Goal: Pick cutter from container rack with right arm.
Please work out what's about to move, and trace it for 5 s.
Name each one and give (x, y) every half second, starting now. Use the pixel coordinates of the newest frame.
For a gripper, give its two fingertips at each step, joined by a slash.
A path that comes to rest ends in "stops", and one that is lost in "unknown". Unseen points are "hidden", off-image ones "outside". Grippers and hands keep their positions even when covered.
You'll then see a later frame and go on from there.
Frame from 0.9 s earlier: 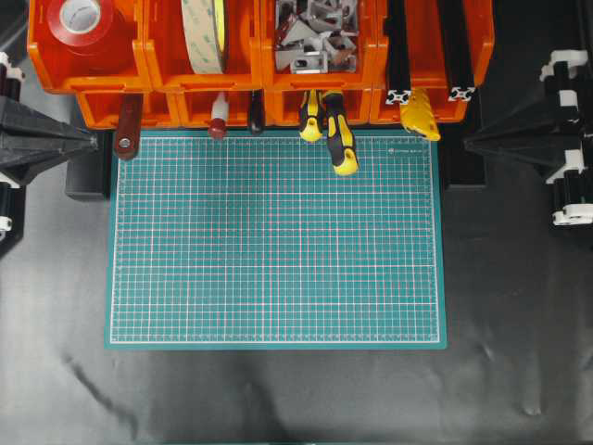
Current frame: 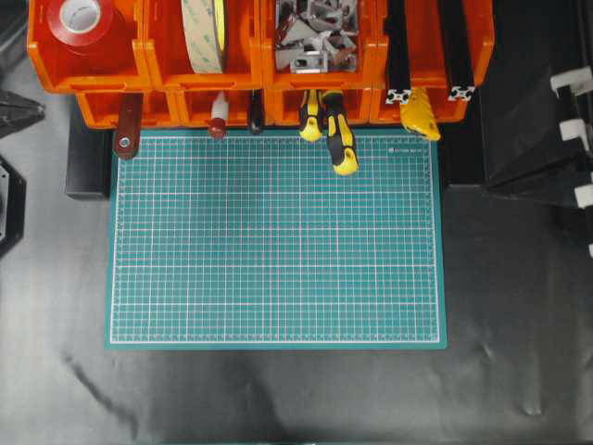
yellow utility cutter: (415, 102) (415, 102) (415, 102) (415, 102) (415, 102) (415, 102) (415, 102) (413, 104) (423, 129) (433, 176) (401, 261)
robot's left gripper: (44, 105)/(44, 113) (39, 108)/(39, 116) (41, 110)/(40, 118) (44, 115)/(44, 123) (47, 120)/(46, 127) (48, 125)/(48, 132) (48, 134)/(47, 141) (45, 136)/(44, 143) (44, 137)/(43, 144) (36, 135)/(35, 142) (26, 133)/(25, 140)
robot's right gripper: (487, 199)/(483, 185) (462, 212)/(459, 199) (468, 189)/(470, 177) (441, 213)/(450, 142) (414, 199)/(422, 138) (409, 179)/(418, 120) (406, 173)/(415, 117) (402, 162)/(406, 133) (412, 184)/(419, 156) (422, 240)/(432, 209) (397, 352)/(401, 319)

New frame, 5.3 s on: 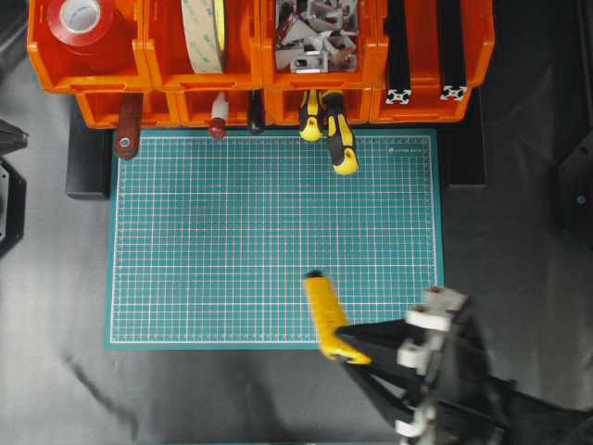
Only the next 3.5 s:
yellow utility cutter: (329, 318) (254, 279) (261, 255) (269, 251) (276, 257) (283, 262) stops
robot's right gripper: (336, 392)/(332, 363) (270, 340)/(259, 316) (279, 311)/(266, 289) (289, 310)/(277, 288) (300, 317)/(284, 285) (314, 345)/(291, 288) (327, 349)/(308, 288) (339, 313)/(332, 239)

